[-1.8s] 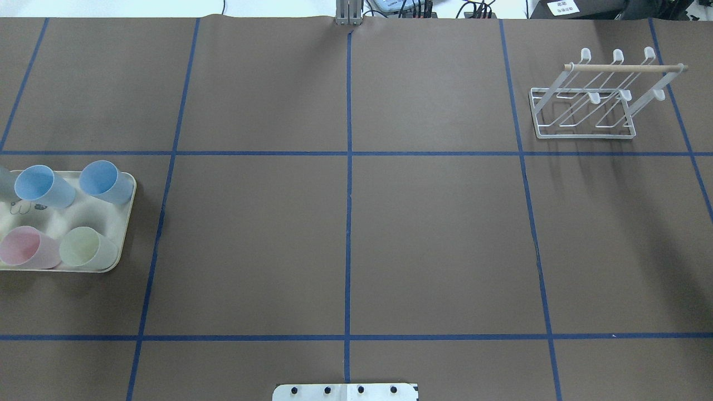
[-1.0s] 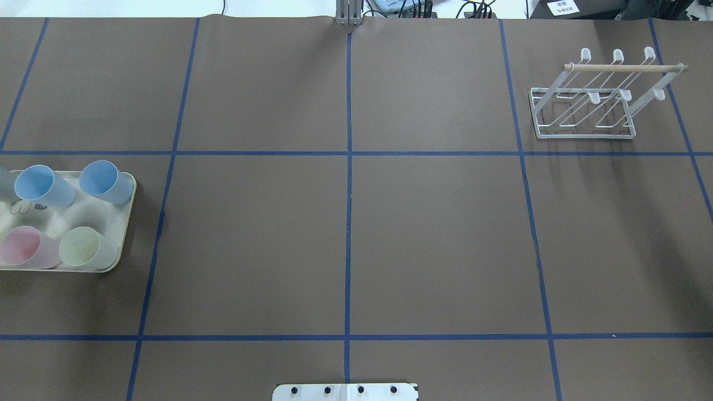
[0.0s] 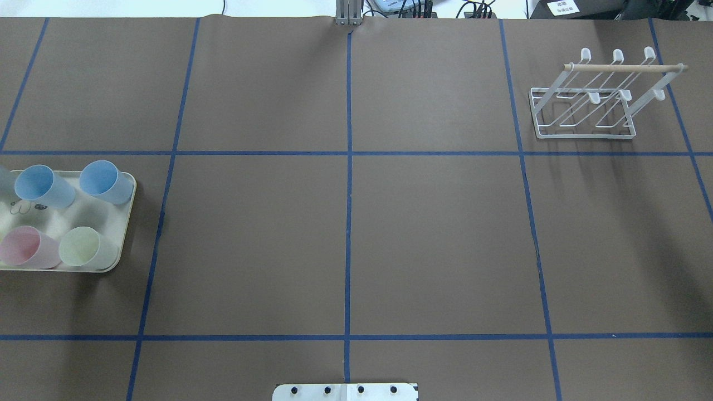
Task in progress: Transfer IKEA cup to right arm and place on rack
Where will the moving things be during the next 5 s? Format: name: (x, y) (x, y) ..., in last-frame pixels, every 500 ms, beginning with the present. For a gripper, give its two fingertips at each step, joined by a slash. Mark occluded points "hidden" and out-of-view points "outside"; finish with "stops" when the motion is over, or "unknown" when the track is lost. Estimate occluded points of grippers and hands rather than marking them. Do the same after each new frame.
yellow cup: hidden hidden hidden hidden hidden hidden (82, 97) (156, 104) (243, 112) (269, 115) (284, 112)
robot's left gripper: outside outside outside outside outside outside (38, 114)/(39, 113) (154, 121)/(155, 120) (230, 127)/(231, 126) (255, 132)/(256, 131) (284, 131)/(284, 129)
robot's right gripper: outside outside outside outside (710, 143)/outside (662, 140)/(701, 142) (561, 133)/(596, 143) (491, 145)/(526, 156) (463, 161)/(495, 168) (422, 152)/(452, 168) (382, 133)/(412, 154)

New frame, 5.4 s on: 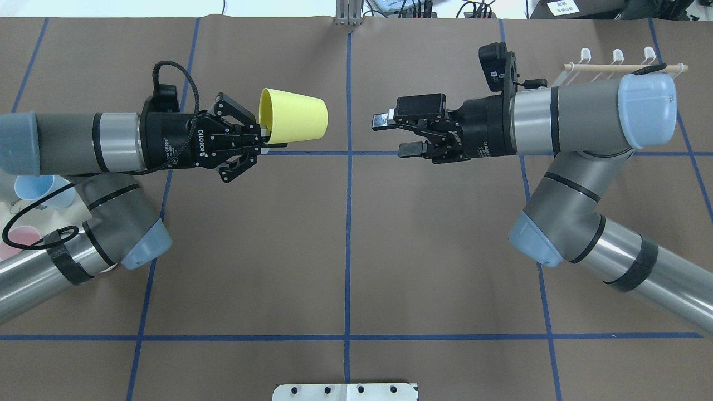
yellow cup: (293, 116) (297, 128) (314, 142) (321, 156) (322, 159) (323, 163) (325, 163) (334, 157) (380, 135) (448, 106) (511, 97)
robot's left gripper: (289, 139)/(289, 137) (294, 152)/(294, 150) (314, 169)/(313, 166) (323, 181)/(322, 178) (325, 182)/(324, 180) (327, 188)/(326, 186) (331, 197)/(326, 179) (300, 216)/(283, 156) (247, 160)/(225, 101) (174, 98)/(167, 44) (120, 66)/(127, 19)
robot's right gripper: (374, 125)/(399, 151) (355, 126)/(373, 155) (341, 131)/(358, 160) (338, 133)/(353, 162) (335, 139)/(349, 166) (334, 139)/(345, 161) (335, 138)/(343, 159) (343, 133)/(350, 154) (388, 115)/(391, 137) (458, 83)/(465, 102) (533, 54)/(548, 67)

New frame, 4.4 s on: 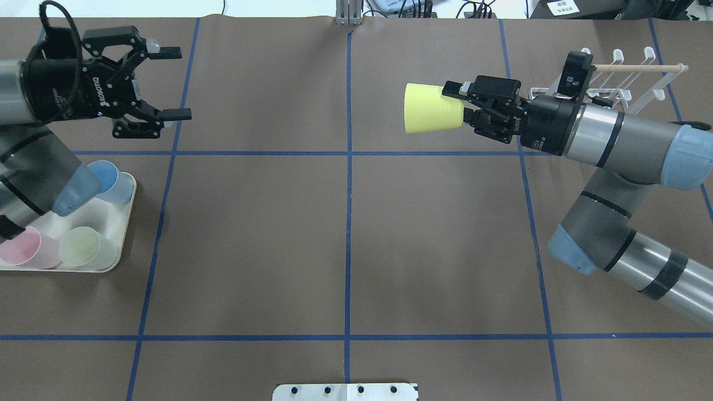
yellow cup: (432, 108) (495, 99) (559, 90) (596, 88) (604, 94) (612, 101) (611, 99) (608, 101) (598, 105) (583, 108) (583, 108)
robot's left gripper: (194, 112)/(183, 56) (126, 69)/(130, 20) (115, 63)/(126, 18) (115, 62)/(127, 18) (115, 63)/(127, 18) (114, 64)/(126, 19) (113, 64)/(125, 20) (113, 64)/(125, 20) (112, 64)/(124, 20) (111, 65)/(123, 21) (105, 89)/(119, 51)
robot's right gripper: (441, 90)/(446, 110) (515, 59)/(528, 73) (572, 52)/(591, 61) (602, 73)/(629, 73) (606, 88)/(636, 85) (604, 84)/(635, 80) (602, 83)/(633, 78) (599, 85)/(630, 80) (590, 95)/(620, 91) (583, 95)/(620, 89) (581, 92)/(624, 86)

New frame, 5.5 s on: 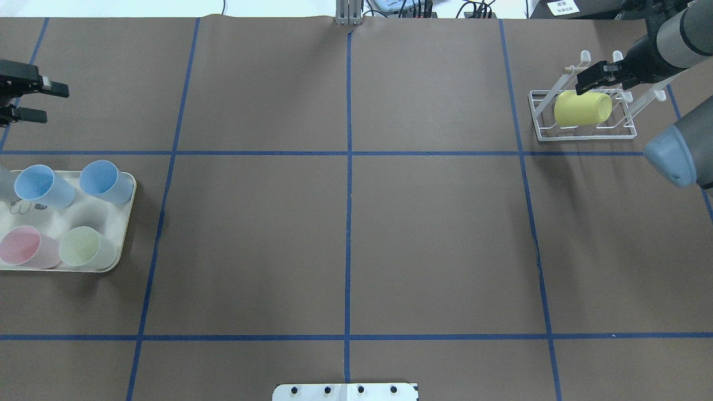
pink cup: (30, 248) (30, 248) (30, 248) (30, 248) (30, 248) (30, 248) (30, 249) (8, 232) (48, 174) (168, 133) (278, 120)
robot's left gripper: (50, 117)/(70, 94) outside/(27, 130) outside/(2, 158) outside outside/(18, 237) outside/(24, 246) (15, 249)/(16, 249) outside (16, 179)/(17, 178) (152, 134)/(153, 133) (277, 142)/(278, 141)
robot's right gripper: (579, 91)/(622, 86) (578, 90)/(621, 85) (577, 90)/(620, 85) (577, 91)/(619, 86) (576, 93)/(618, 88) (575, 94)/(618, 88) (574, 92)/(617, 87) (570, 93)/(612, 87) (536, 86)/(576, 88) (496, 77)/(527, 94) (470, 79)/(490, 106)

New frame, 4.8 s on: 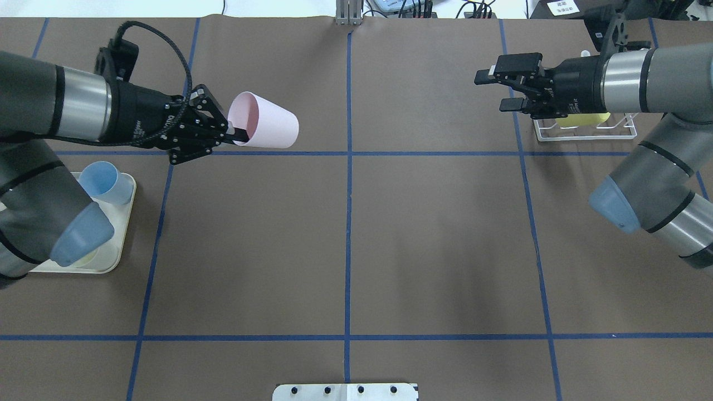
pink cup: (263, 121) (300, 118) (336, 115) (344, 121) (350, 128) (351, 128) (352, 128) (353, 129) (349, 128) (344, 126) (355, 122)
robot's left gripper: (245, 138)/(245, 137) (304, 147)/(304, 146) (327, 140)/(327, 138) (336, 143)/(336, 142) (340, 154)/(340, 153) (343, 154)/(343, 152) (344, 154)/(344, 153) (344, 156)/(344, 154) (344, 155)/(342, 147) (342, 169)/(334, 129) (322, 158)/(313, 117)
robot's right gripper: (477, 79)/(500, 104) (462, 79)/(476, 109) (421, 86)/(429, 120) (379, 85)/(387, 121) (364, 81)/(374, 118) (361, 86)/(371, 122) (361, 91)/(369, 126) (359, 93)/(367, 126) (355, 98)/(361, 123) (356, 96)/(360, 121) (365, 93)/(369, 118)

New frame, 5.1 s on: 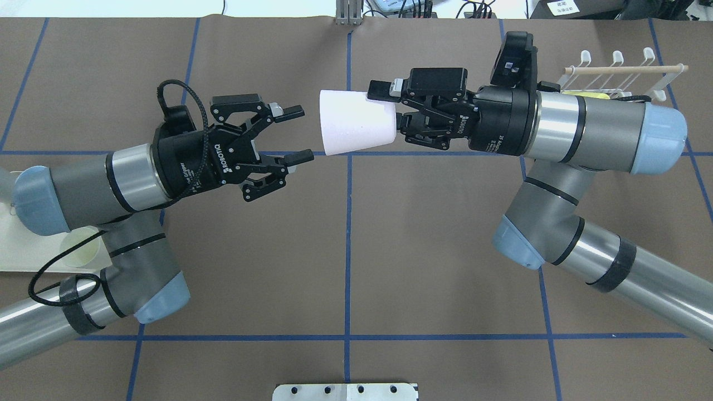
pink cup: (356, 121) (415, 125) (483, 109) (606, 66) (648, 72) (670, 87) (660, 89) (653, 91) (647, 91) (639, 93) (625, 103)
robot's left gripper: (313, 151)/(303, 111) (235, 116)/(228, 67) (162, 83)/(172, 38) (129, 74)/(148, 38) stops
robot's right gripper: (369, 92)/(372, 117) (424, 97)/(428, 115) (490, 87)/(500, 98) (608, 38)/(622, 50) (675, 44)/(693, 56) (669, 64)/(693, 71) (656, 68)/(682, 73) (648, 70)/(675, 73) (642, 72)/(669, 75) (635, 72)/(662, 74) (624, 75)/(658, 77)

